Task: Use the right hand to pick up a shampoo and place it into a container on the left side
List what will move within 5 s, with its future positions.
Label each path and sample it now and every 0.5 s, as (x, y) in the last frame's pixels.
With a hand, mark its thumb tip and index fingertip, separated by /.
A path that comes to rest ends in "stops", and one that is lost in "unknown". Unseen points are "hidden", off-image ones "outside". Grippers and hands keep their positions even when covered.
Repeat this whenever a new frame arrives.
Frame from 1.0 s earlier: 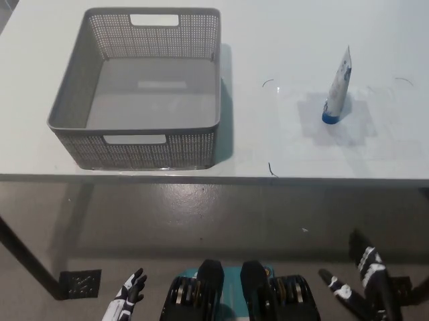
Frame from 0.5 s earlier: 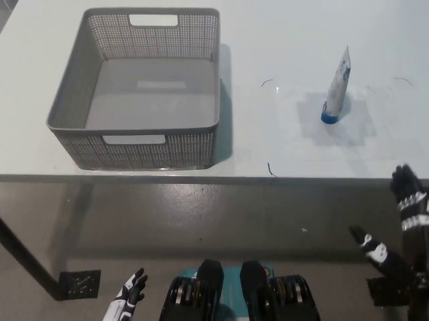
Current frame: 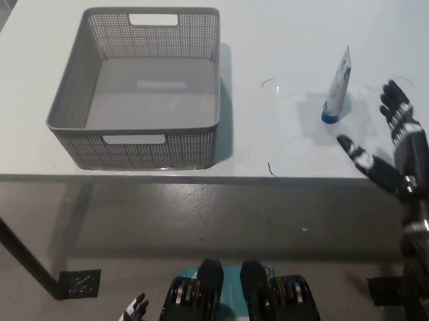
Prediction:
white shampoo tube with blue cap: (337, 88) (336, 87) (338, 87) (339, 88) (340, 91) (345, 98) (350, 96) (328, 38) (247, 16) (185, 21) (184, 45)
left hand: (142, 320)/(143, 294) (143, 320)/(141, 298) (143, 320)/(141, 298) (143, 320)/(141, 299) (143, 320)/(141, 299) (142, 320)/(141, 298) (142, 320)/(141, 296) (142, 320)/(141, 296) (142, 320)/(141, 294) (144, 312)/(143, 286) (146, 295)/(146, 269)
right hand: (340, 138)/(391, 82) (313, 86)/(351, 55) (324, 87)/(362, 61) (322, 86)/(360, 61) (320, 85)/(345, 65) (330, 89)/(328, 77) (337, 84)/(331, 70) (315, 23)/(310, 14) (231, 4)/(225, 0) (166, 11)/(158, 3) (165, 33)/(156, 16)

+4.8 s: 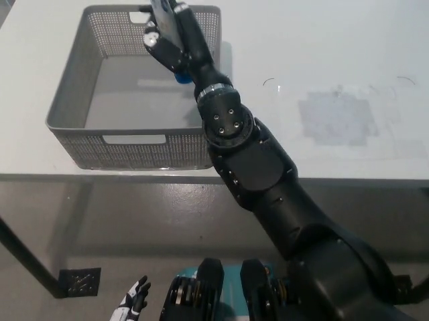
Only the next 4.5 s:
white shampoo tube with blue cap: (171, 35) (202, 59) (177, 93) (157, 120) (157, 120) (151, 122) (155, 121) stops
left hand: (145, 304)/(145, 277) (147, 282)/(147, 258) (151, 270)/(152, 246) (154, 259)/(155, 234) (156, 254)/(156, 229) (148, 218)/(147, 194) (146, 221)/(145, 197) (144, 223)/(143, 199) stops
right hand: (151, 25)/(141, 9) (187, 44)/(179, 27) outside outside (286, 38)/(339, 0) (344, 194)/(389, 152) (326, 217)/(360, 179) (310, 234)/(337, 198) (301, 242)/(328, 202) (297, 244)/(326, 202)

